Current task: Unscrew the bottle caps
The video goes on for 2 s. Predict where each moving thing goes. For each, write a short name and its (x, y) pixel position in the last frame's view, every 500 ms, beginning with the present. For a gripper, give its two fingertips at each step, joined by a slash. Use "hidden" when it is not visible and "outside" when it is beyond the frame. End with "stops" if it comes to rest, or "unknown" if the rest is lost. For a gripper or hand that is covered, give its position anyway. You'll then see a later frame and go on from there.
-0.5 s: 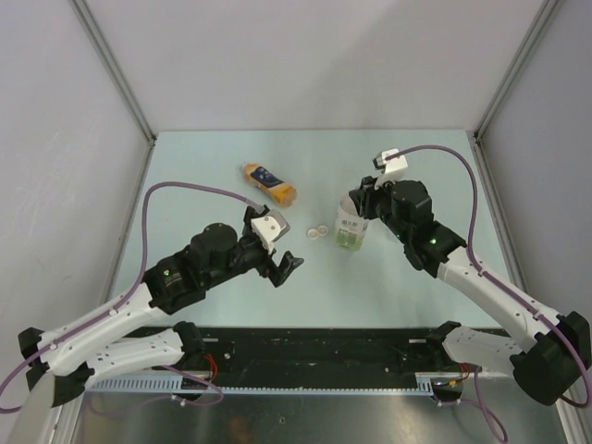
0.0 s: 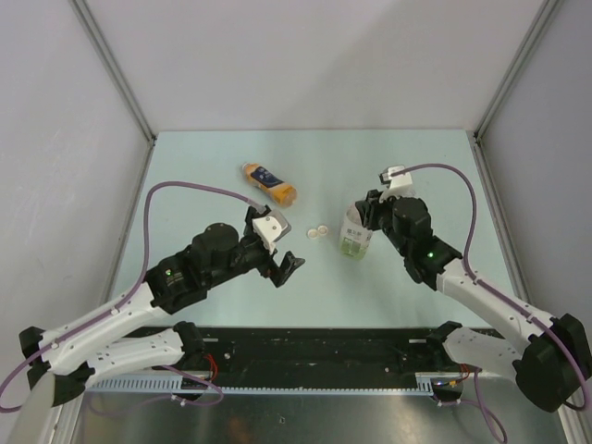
robot's left gripper: (281, 228)/(304, 259) (282, 230)/(305, 260) (286, 230)/(309, 259) (262, 223)/(290, 235) (230, 230)/(258, 227)
robot's right gripper: (359, 202)/(368, 200) (352, 204)/(379, 198) (354, 197)/(384, 188) (377, 182)/(405, 180) (429, 175)/(455, 185)

